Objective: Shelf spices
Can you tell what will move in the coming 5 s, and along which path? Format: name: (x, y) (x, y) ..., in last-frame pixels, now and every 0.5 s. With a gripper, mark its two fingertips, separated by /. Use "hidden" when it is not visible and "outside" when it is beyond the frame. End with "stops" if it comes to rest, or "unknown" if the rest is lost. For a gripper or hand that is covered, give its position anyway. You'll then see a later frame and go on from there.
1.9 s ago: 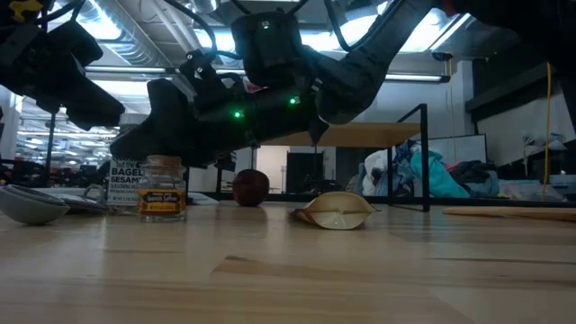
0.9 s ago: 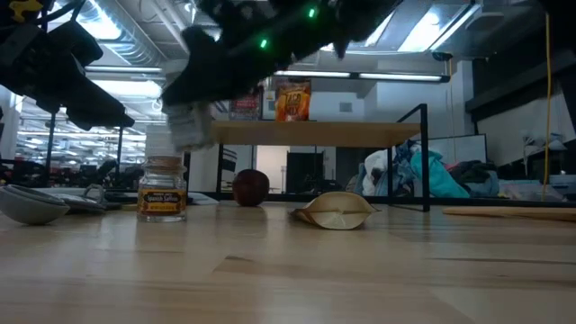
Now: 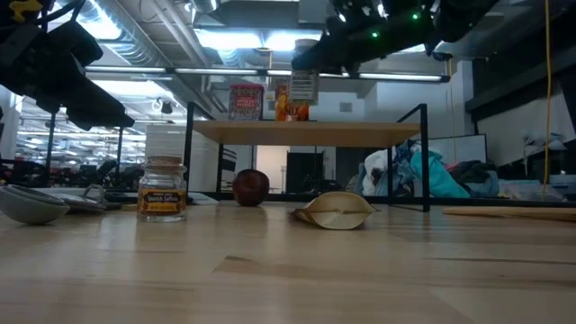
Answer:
bagel sesame seasoning jar: (305, 72) (324, 95) (331, 100) (334, 102) (334, 102) (334, 102) (334, 102) (334, 102) hidden hidden hidden
robot's right gripper: (291, 64)/(298, 68) (313, 88)/(317, 93) (321, 98)/(324, 103) (321, 99)/(325, 107) (324, 83)/(330, 90) (331, 57)/(335, 68) (302, 25)/(305, 41) (233, 77)/(243, 94) (169, 124)/(188, 143) (155, 132)/(184, 149) (129, 185)/(164, 191)

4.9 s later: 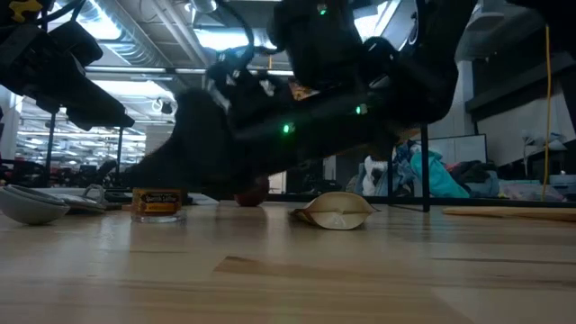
corked glass saffron jar: (157, 189) (162, 184) (167, 178) (228, 108) (309, 103) (325, 105) (335, 107) stops
robot's right gripper: (130, 175)/(165, 183) (136, 189)/(168, 192) (152, 178)/(175, 180) (211, 107)/(227, 112) (297, 98)/(309, 103) (323, 108)/(334, 112) (322, 118)/(335, 121) (320, 107)/(332, 111) (327, 90)/(340, 94) (332, 34)/(341, 44) outside

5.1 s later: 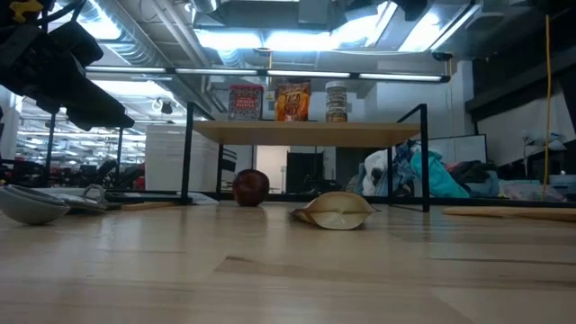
orange taco seasoning pouch: (334, 211) (334, 211) (334, 211) (334, 211) (334, 211) (334, 211) (334, 211) (334, 211) (334, 211) (327, 211) (320, 211)
robot's left gripper: (132, 124)/(122, 112) (140, 108)/(127, 99) (150, 60)/(134, 45) outside (151, 94)/(133, 67) (178, 106)/(164, 83) (223, 164)/(217, 154) (261, 201)/(260, 200) (280, 208)/(278, 208) (281, 208)/(278, 208) (275, 216)/(271, 217)
robot's right gripper: outside outside/(345, 14) (348, 41)/(340, 69) (360, 131)/(360, 139) (382, 169)/(385, 174) (377, 164)/(385, 173) (384, 178)/(404, 195) (356, 196)/(381, 224) (346, 202)/(373, 229) (327, 199)/(355, 228) (320, 196)/(350, 231)

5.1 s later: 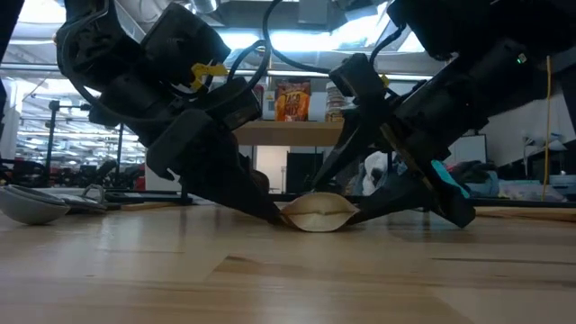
orange taco seasoning pouch: (319, 212) (324, 212) (319, 210) (311, 205) (308, 201) (304, 199) (297, 187) (293, 172) (289, 157) (287, 152) (287, 153)
robot's left gripper: (274, 218)/(271, 219) (271, 223)/(267, 226) (274, 221)/(269, 223) (276, 218)/(272, 220) (276, 218)/(273, 219) (264, 200)/(260, 200) (248, 155)/(246, 150) (245, 157)/(247, 153) (271, 150)/(272, 139) (278, 144)/(278, 142) (279, 147)/(279, 147)
robot's right gripper: (320, 196)/(351, 231) (340, 194)/(370, 223) (330, 191)/(361, 225) (300, 188)/(327, 225) (307, 199)/(311, 203) (306, 195)/(309, 199) (301, 183)/(304, 186) (295, 166)/(297, 168) (285, 142)/(286, 143) (286, 141)/(289, 143) (292, 124)/(297, 126)

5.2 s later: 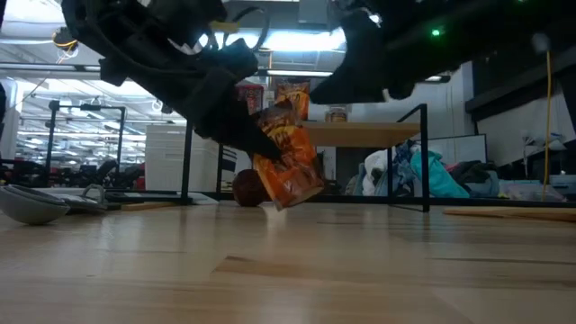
orange taco seasoning pouch: (286, 154) (287, 94) (288, 77) (290, 75) (294, 88) stops
robot's left gripper: (277, 153)/(277, 153) (277, 95)/(277, 95) (281, 71)/(281, 71) (280, 67)/(280, 67) (291, 89)/(291, 89) (291, 92)/(291, 92) (294, 76)/(295, 76) (297, 66)/(298, 66) (300, 40)/(302, 40) outside outside
robot's right gripper: (307, 101)/(313, 102) (358, 123)/(364, 123) (366, 155)/(371, 155) (363, 168)/(370, 168) (363, 168)/(370, 167) (364, 168)/(370, 168) (364, 168)/(370, 168) (364, 169)/(370, 168) (365, 169)/(371, 168) (391, 95)/(396, 94) outside/(429, 1)

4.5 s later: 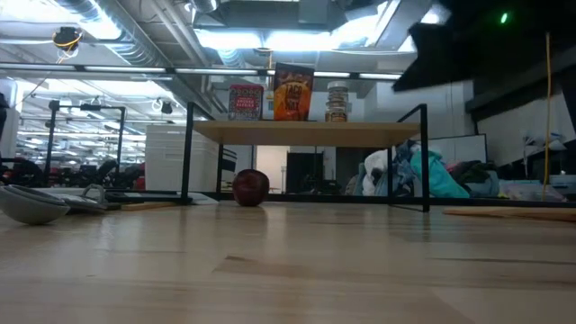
robot's left gripper: outside outside outside outside (104, 18)/(97, 10) (111, 25)/(103, 17) (105, 38)/(94, 30) (97, 34)/(85, 28) (89, 30)/(76, 24) (132, 55)/(124, 50) (144, 67)/(139, 63)
robot's right gripper: (391, 95)/(396, 94) outside/(429, 1) outside outside outside (481, 20)/(478, 25) (482, 54)/(480, 59) (483, 80)/(481, 84) (482, 79)/(481, 83) (482, 77)/(481, 81) (481, 73)/(479, 78)

